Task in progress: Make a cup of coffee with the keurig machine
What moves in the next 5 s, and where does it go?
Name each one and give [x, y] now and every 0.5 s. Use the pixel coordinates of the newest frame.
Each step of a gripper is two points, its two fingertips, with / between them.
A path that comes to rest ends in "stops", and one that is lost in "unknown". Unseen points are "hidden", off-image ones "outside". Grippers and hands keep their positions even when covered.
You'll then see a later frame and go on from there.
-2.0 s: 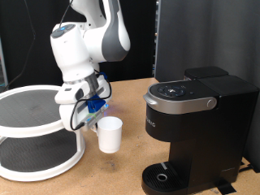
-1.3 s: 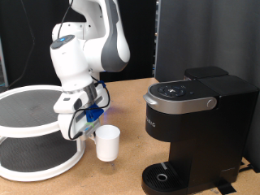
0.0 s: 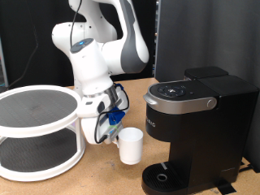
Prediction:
white mug: [130, 146] [140, 151] [148, 154] [153, 156] [155, 158] [157, 159] [156, 165] stops
robot gripper: [115, 141]/[117, 139] [125, 147]/[127, 144] [133, 150]/[134, 148] [138, 153]/[140, 151] [140, 155]/[142, 153] [142, 157]/[144, 154] [138, 161]/[147, 144] [138, 158]/[148, 136] [133, 145]/[143, 124] [126, 129]/[136, 107] [119, 121]/[129, 99]

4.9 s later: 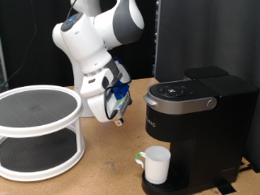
robot gripper: [120, 124]/[130, 102] [114, 107]/[125, 86] [108, 91]/[119, 71] [103, 77]/[115, 58] [106, 72]/[116, 54] [108, 68]/[117, 50] [121, 62]/[129, 43] [140, 51]/[142, 35] [159, 52]/[156, 38] [168, 50]/[160, 38] [176, 51]/[165, 39]

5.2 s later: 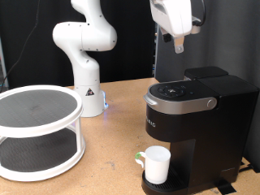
robot gripper: [179, 52]/[167, 39] [183, 52]/[170, 40] [183, 59]/[171, 47] [183, 67]/[171, 53] [175, 74]/[169, 67] [170, 84]/[169, 83] [172, 91]/[170, 89] [172, 92]/[170, 90] [171, 93]/[169, 91] [170, 94]/[168, 92] [169, 95]/[167, 93]

